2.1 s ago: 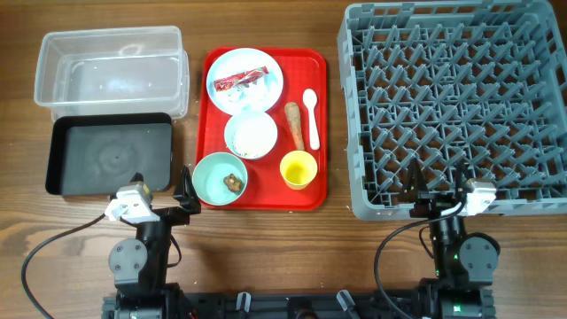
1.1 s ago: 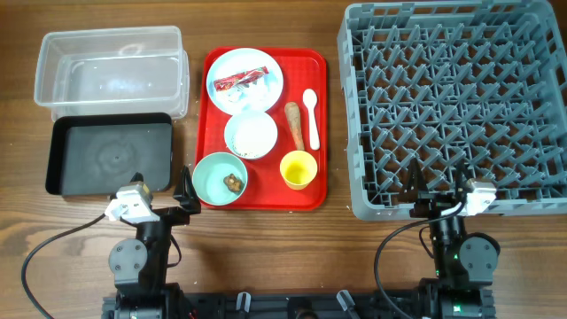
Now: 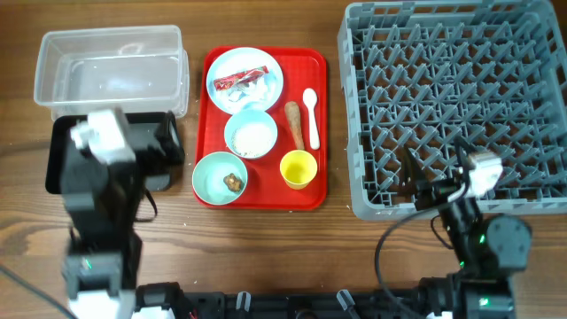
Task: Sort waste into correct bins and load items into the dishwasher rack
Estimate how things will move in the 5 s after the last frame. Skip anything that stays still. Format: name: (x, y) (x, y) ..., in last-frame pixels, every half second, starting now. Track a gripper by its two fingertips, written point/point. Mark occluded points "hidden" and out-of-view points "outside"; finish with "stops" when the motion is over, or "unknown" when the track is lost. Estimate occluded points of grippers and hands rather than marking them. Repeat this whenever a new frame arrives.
red candy wrapper: (241, 78) (241, 78) hidden hidden hidden (137, 57) (119, 72) (112, 78) stops
curled white napkin: (249, 86) (249, 86) hidden hidden hidden hidden (148, 69) (148, 69) hidden hidden (148, 69)
crumpled white napkin: (245, 100) (245, 100) (245, 100) (245, 100) (245, 100) (245, 100) (245, 100) (241, 96) (228, 78) (179, 77) (129, 88)
robot's left gripper: (121, 118)/(171, 111) (202, 21)/(247, 24) (235, 76)/(269, 86) (250, 89)/(250, 89) (197, 30)/(197, 30) (120, 62)/(157, 43) (213, 84)/(251, 72) (226, 99)/(255, 94) (238, 93)/(238, 93) (141, 45)/(142, 45) (108, 72)/(145, 50)
robot's right gripper: (403, 146)/(453, 136) (391, 133)/(434, 130) (385, 140)/(425, 140) stops

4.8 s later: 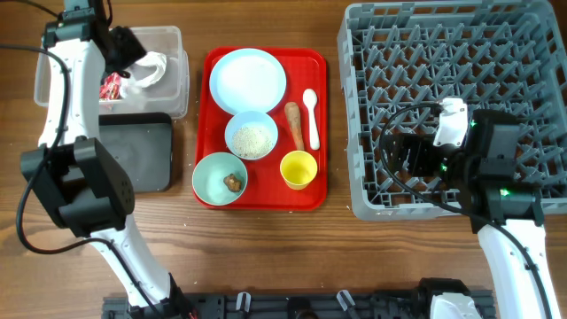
light blue bowl: (251, 135) (251, 135) (251, 135) (251, 135) (249, 136) (207, 124) (152, 130) (108, 132) (89, 125) (90, 122) (105, 114)
white rice: (252, 140) (252, 140) (252, 140) (252, 140) (249, 141) (206, 129) (150, 149) (112, 165) (106, 164) stops
robot's left gripper: (106, 73)/(139, 52) (143, 66)/(184, 52) (268, 120)/(289, 126) (272, 140)/(283, 142) (274, 143)/(275, 143) (246, 112)/(246, 112) (144, 117)/(144, 117) (98, 116)/(98, 116) (70, 116)/(70, 116) (74, 112)/(74, 112) (85, 103)/(85, 103)

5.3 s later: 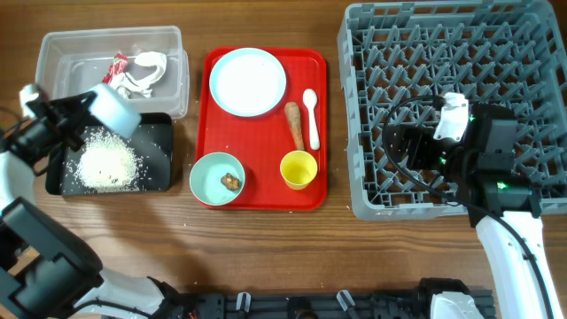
light blue bowl: (114, 111) (224, 106) (255, 126) hidden (256, 134) stops
mint green bowl: (217, 178) (217, 178) (217, 178) (217, 178) (217, 178) (214, 163) (138, 137) (130, 125) (170, 140) (206, 161) (218, 173)
brown food scrap: (230, 182) (230, 182) (230, 182) (230, 182) hidden hidden (120, 138) (135, 150) hidden hidden (139, 153)
robot's left gripper: (101, 94)/(101, 93) (275, 105)/(275, 105) (270, 132)/(270, 132) (248, 148)/(274, 154) (246, 181)/(261, 181) (252, 172)/(252, 172) (140, 111)/(141, 111) (120, 111)/(120, 111) (158, 102)/(158, 102) (236, 165)/(236, 165) (240, 156)/(264, 154)

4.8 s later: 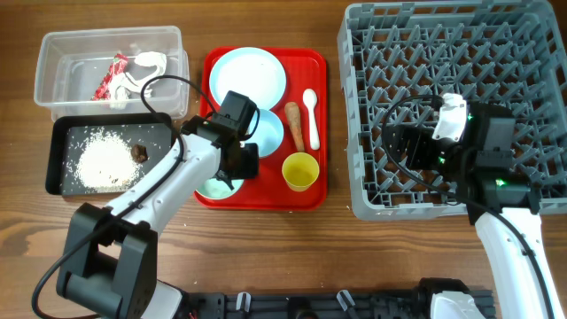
yellow cup: (300, 171) (300, 171) (298, 172) (295, 113) (264, 87) (283, 97) (294, 105) (290, 102) (283, 98) (286, 99) (292, 98)
robot's left gripper: (236, 171)/(251, 170) (259, 141)/(278, 142) (285, 164)/(286, 164) (278, 111)/(278, 111) (252, 90)/(252, 89) (270, 102)/(270, 102) (279, 109)/(279, 109) (269, 102)/(269, 102) (267, 101)/(267, 101) (269, 102)/(269, 102) (272, 103)/(272, 103)
robot's right gripper: (383, 132)/(422, 136) (383, 132)/(422, 135) (383, 132)/(422, 135) (361, 117)/(390, 107) (295, 119)/(305, 77) (279, 123)/(281, 84) (279, 113)/(282, 87) (278, 118)/(282, 91) (282, 117)/(286, 88) (282, 119)/(285, 89) (285, 113)/(288, 91)

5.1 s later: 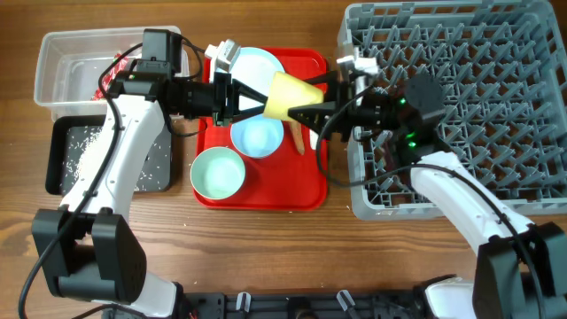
light blue bowl: (257, 134) (257, 134) (257, 134) (257, 134) (257, 134) (257, 134) (257, 134) (272, 132) (349, 125) (426, 118) (436, 69)
yellow cup: (293, 97) (338, 94) (379, 132) (405, 164) (391, 182) stops
robot's left gripper: (272, 104)/(272, 104) (248, 105)/(250, 105) (211, 98)/(213, 98) (208, 99)/(210, 98) (207, 101)/(210, 101) (206, 102)/(211, 101) (166, 105)/(184, 98) (147, 111)/(186, 96) stops
robot's right gripper: (291, 110)/(293, 89) (335, 101)/(346, 96) (385, 112)/(412, 113) (395, 162)/(424, 163) (380, 177)/(408, 177) (374, 145)/(412, 146) (273, 105)/(298, 106) (275, 131)/(276, 131) (348, 91)/(349, 91) (475, 110)/(475, 110) (454, 99)/(454, 99)

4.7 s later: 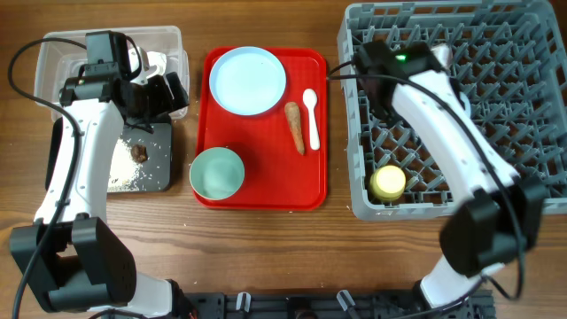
light blue bowl: (446, 105) (430, 45) (415, 29) (398, 32) (378, 51) (369, 60) (369, 60) (369, 60) hidden hidden hidden
mint green bowl: (218, 173) (218, 173) (218, 173) (218, 173) (218, 173) (218, 173) (218, 173) (218, 161) (295, 100) (401, 68) (408, 82)
robot's right gripper: (461, 107)/(462, 107) (442, 63)/(442, 63) (423, 16)/(423, 15) (406, 24)/(406, 24) (351, 44)/(370, 20) (298, 55)/(322, 34) (230, 111)/(260, 107) (238, 163)/(243, 164) (288, 119)/(288, 119) (448, 71)/(449, 72) (412, 76)/(412, 76)

